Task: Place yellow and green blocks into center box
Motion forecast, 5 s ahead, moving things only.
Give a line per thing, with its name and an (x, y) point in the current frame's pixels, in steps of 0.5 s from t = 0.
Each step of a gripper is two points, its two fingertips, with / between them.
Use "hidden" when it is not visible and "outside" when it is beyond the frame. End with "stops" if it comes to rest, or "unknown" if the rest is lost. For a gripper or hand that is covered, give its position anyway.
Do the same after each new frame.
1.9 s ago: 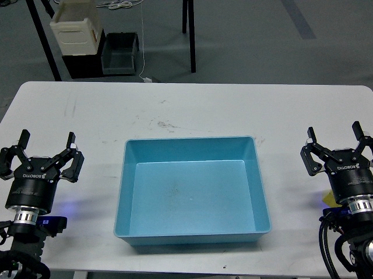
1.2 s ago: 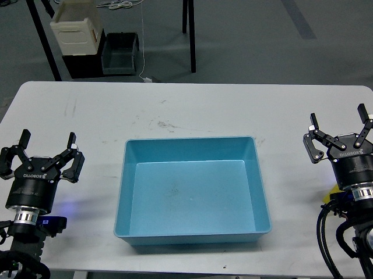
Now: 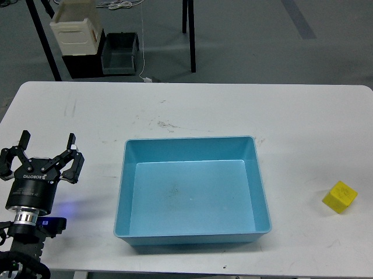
yellow block: (340, 197) (340, 197) (340, 197) (340, 197) (340, 197) (340, 197) (340, 197) (332, 176) (301, 96) (232, 92) (180, 153)
left gripper: (26, 131)/(72, 134) (26, 133)/(72, 135) (28, 135)/(73, 137) (29, 139)/(74, 140) (29, 140)/(74, 141) (29, 140)/(74, 141) (29, 141)/(73, 142) (29, 142)/(73, 143) (27, 141)/(72, 142) (23, 137)/(68, 138) (18, 134)/(63, 135)
right gripper: outside (309, 51)/(335, 32) (359, 154)/(372, 134) (359, 186)/(372, 163) (350, 199)/(367, 174) (338, 209)/(355, 184) (330, 212)/(348, 187) (325, 189)/(342, 168) (294, 111)/(313, 88) (230, 108)/(242, 81) (184, 165)/(188, 141)

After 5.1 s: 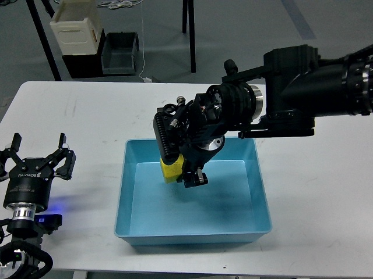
yellow block: (173, 168) (186, 176) (189, 181) stops
left gripper: (17, 134)/(62, 134) (14, 135)/(59, 134) (10, 131)/(57, 131) (0, 113)/(11, 111) (0, 100)/(1, 99) outside outside (71, 134)/(47, 119) (52, 197)/(33, 169) (42, 201)/(26, 173) (50, 197)/(30, 174)
right gripper: (178, 179)/(180, 156) (191, 188)/(192, 166) (180, 189)/(185, 163) (110, 117)/(127, 83) (75, 86)/(100, 59) (157, 28)/(176, 24) (276, 45)/(281, 54) (345, 73)/(366, 52) (360, 95)/(372, 76) (361, 98)/(372, 80) (361, 102)/(372, 84)

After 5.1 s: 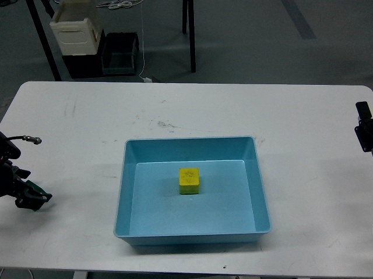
green block: (31, 195) (30, 180) (29, 159) (74, 123) (146, 142) (165, 185) (155, 194) (165, 204) (173, 203) stops
left gripper: (51, 196)/(31, 174) (47, 183)/(30, 165) (42, 163)/(28, 149) (86, 129)/(71, 113) (156, 152)/(149, 127) (174, 196)/(168, 171) (163, 205)/(157, 183) (181, 207)/(178, 180) (220, 154)/(206, 131) (138, 30)/(145, 58) (69, 70)/(99, 87)
right gripper: (361, 103)/(372, 84) (361, 104)/(372, 85) (361, 104)/(372, 86) (362, 112)/(372, 94) (363, 115)/(372, 99) (362, 117)/(372, 100) (363, 116)/(372, 100) (360, 116)/(372, 98) (350, 108)/(372, 93) (340, 82)/(372, 72) (326, 97)/(367, 88)

